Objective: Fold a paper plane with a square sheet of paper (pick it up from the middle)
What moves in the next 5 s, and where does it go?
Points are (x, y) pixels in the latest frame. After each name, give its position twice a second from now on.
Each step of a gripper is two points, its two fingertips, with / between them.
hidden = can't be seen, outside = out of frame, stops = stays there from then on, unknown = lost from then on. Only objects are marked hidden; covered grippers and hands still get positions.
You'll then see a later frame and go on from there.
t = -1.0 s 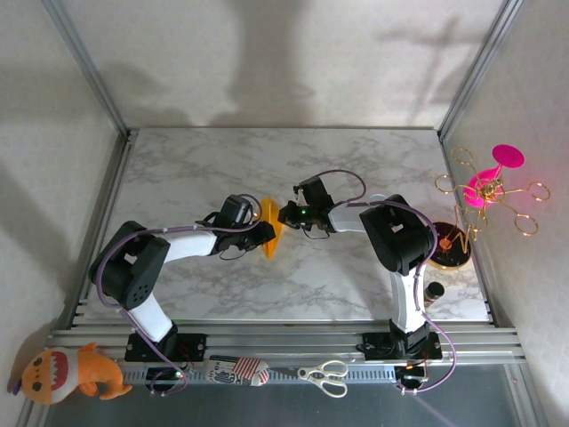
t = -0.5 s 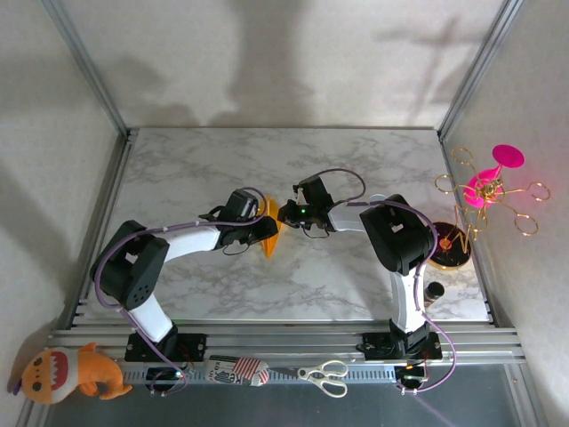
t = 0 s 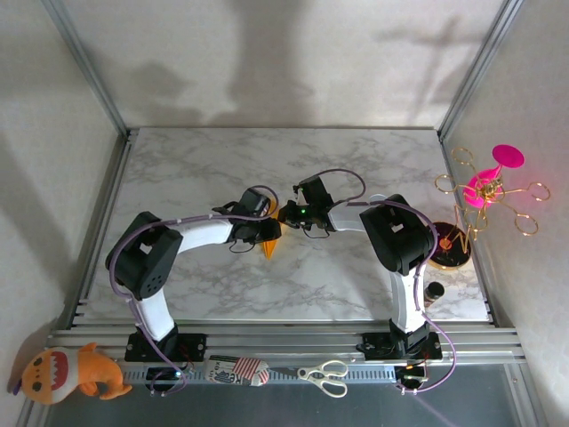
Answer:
orange paper plane: (270, 225) (270, 225) (270, 225) (270, 225) (270, 225) (270, 225) (270, 225) (270, 225) (269, 226) (266, 201) (269, 190)
robot's left gripper: (266, 235)/(277, 233) (264, 232)/(275, 230) (265, 231)/(270, 231) (265, 232)/(272, 232) (264, 232)/(273, 232) (263, 231)/(275, 231) (263, 235)/(273, 235) (264, 232)/(270, 232) (267, 231)/(268, 231) (262, 204)/(264, 204) (266, 191)/(270, 191)
robot's right gripper: (278, 219)/(279, 219) (278, 219)/(279, 219) (278, 219)/(279, 219) (278, 219)/(279, 220) (278, 220)/(279, 220) (279, 220)/(279, 220) (279, 220)/(279, 221) (279, 220)/(279, 221) (278, 220)/(280, 221) (289, 198)/(304, 204) (302, 203)/(318, 208)

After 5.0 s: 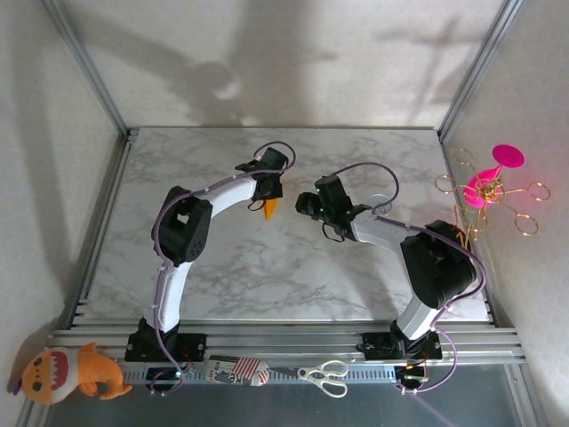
robot's left gripper: (266, 191)/(270, 191) (265, 194)/(272, 194) (263, 196)/(273, 196) (262, 195)/(274, 195) (261, 192)/(274, 191) (262, 189)/(275, 189) (259, 181)/(275, 180) (235, 166)/(259, 161) (142, 197)/(171, 177) (134, 226)/(162, 208) (152, 214)/(182, 205)
robot's right gripper: (302, 203)/(318, 208) (302, 203)/(318, 209) (301, 205)/(317, 211) (300, 206)/(316, 211) (299, 205)/(315, 211) (299, 205)/(315, 211) (299, 206)/(316, 211) (301, 203)/(321, 209) (333, 174)/(365, 179) (364, 201)/(396, 202) (373, 204)/(405, 204)

